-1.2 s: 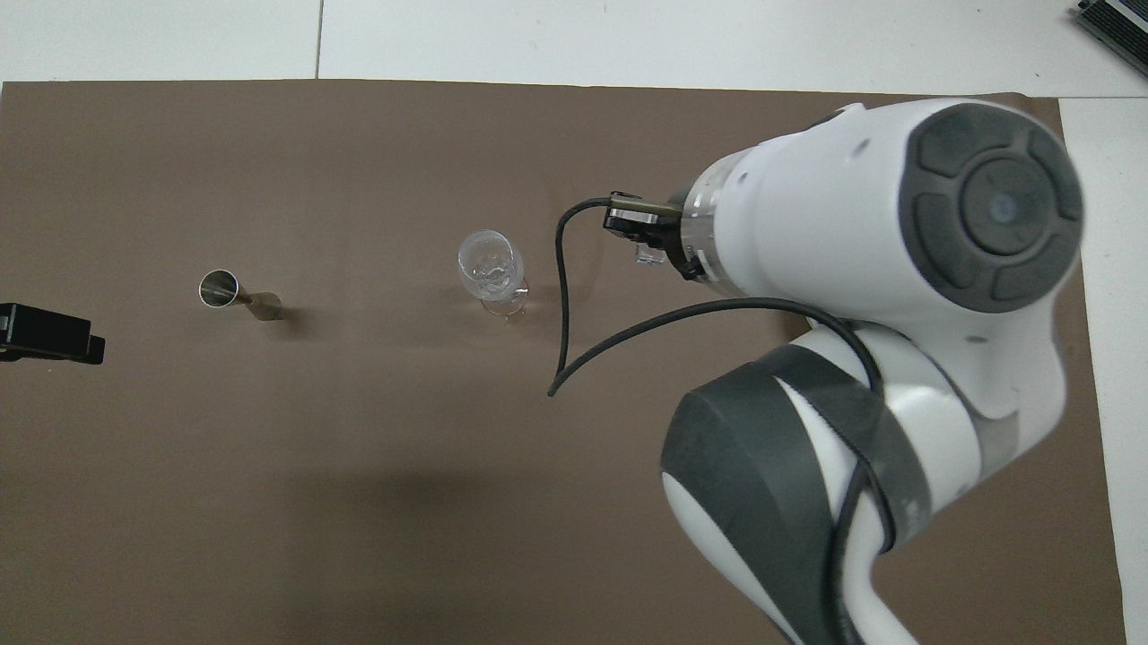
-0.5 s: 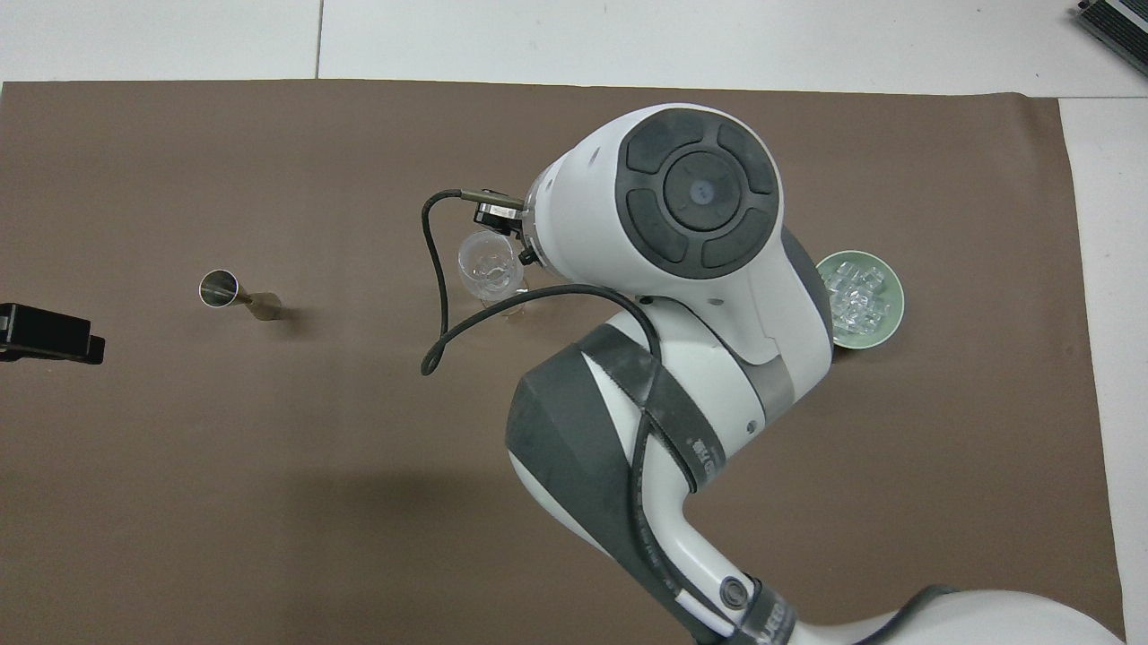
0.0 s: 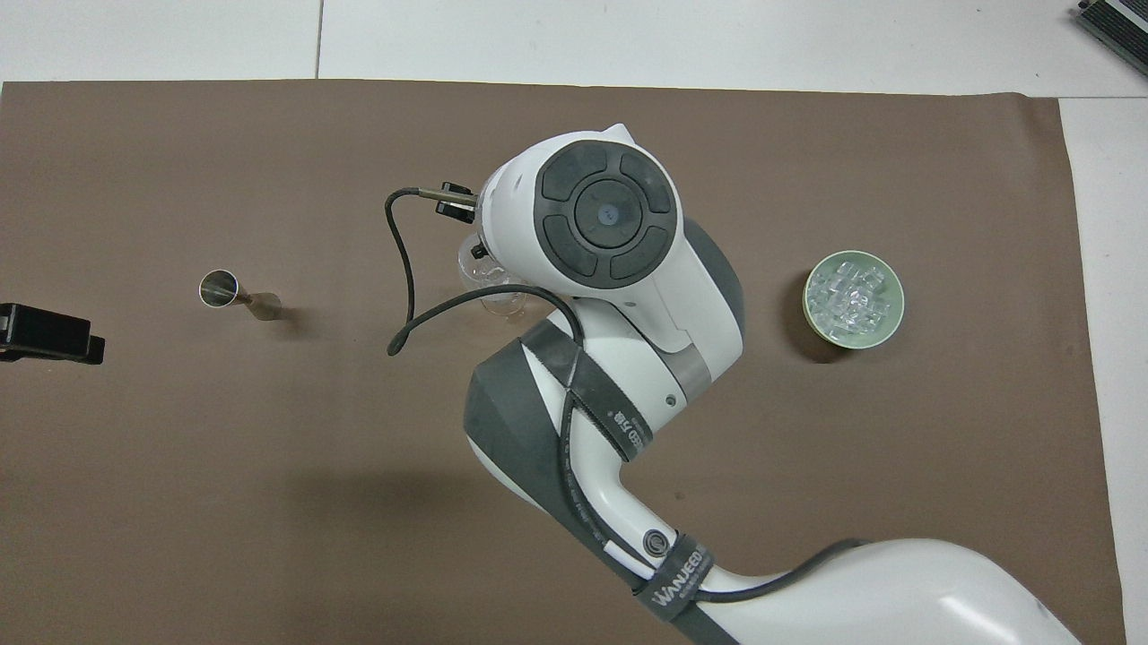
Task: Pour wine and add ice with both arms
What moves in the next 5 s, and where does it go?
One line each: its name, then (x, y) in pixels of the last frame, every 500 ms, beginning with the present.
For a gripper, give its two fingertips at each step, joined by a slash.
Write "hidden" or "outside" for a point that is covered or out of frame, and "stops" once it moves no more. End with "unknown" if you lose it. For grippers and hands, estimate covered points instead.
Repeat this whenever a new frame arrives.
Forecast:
robot's right gripper: (514, 223)/(490, 216) (507, 227)/(485, 221) (498, 231)/(476, 226) (501, 231)/(476, 225) (510, 235)/(462, 225) (520, 219)/(466, 207) (617, 183)/(536, 166) (729, 168)/(642, 153) (835, 206)/(748, 198) (939, 247)/(844, 243) (971, 256)/(872, 253)

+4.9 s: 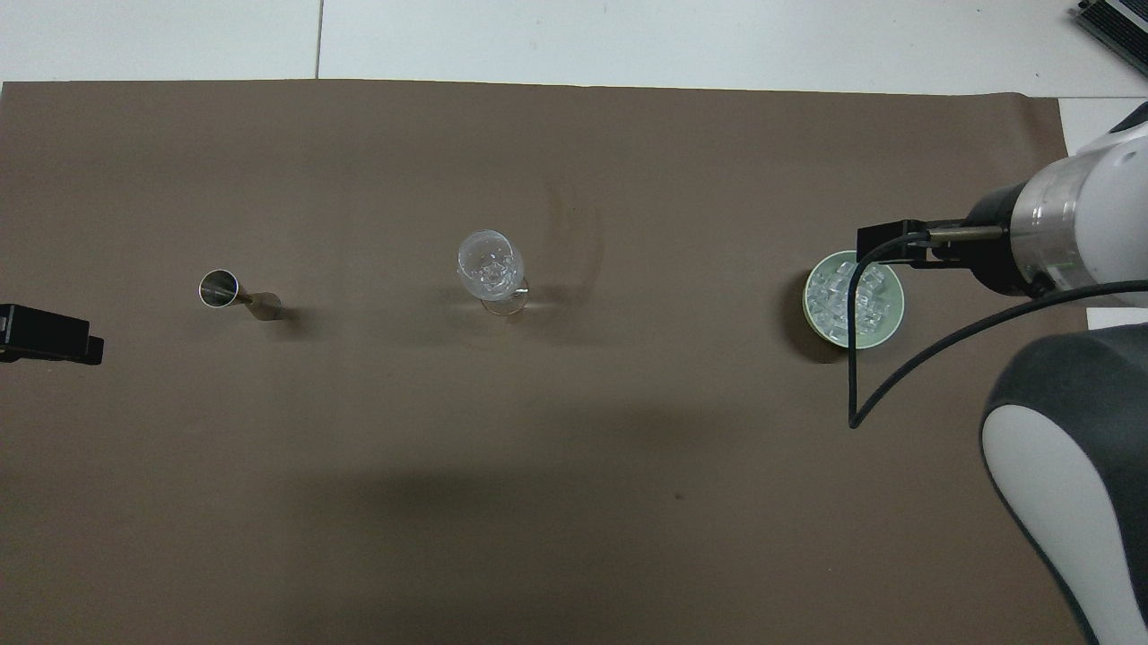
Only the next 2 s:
robot's right gripper: (966, 254)/(868, 251) (1008, 271)/(903, 269) (1039, 297)/(936, 293) stops

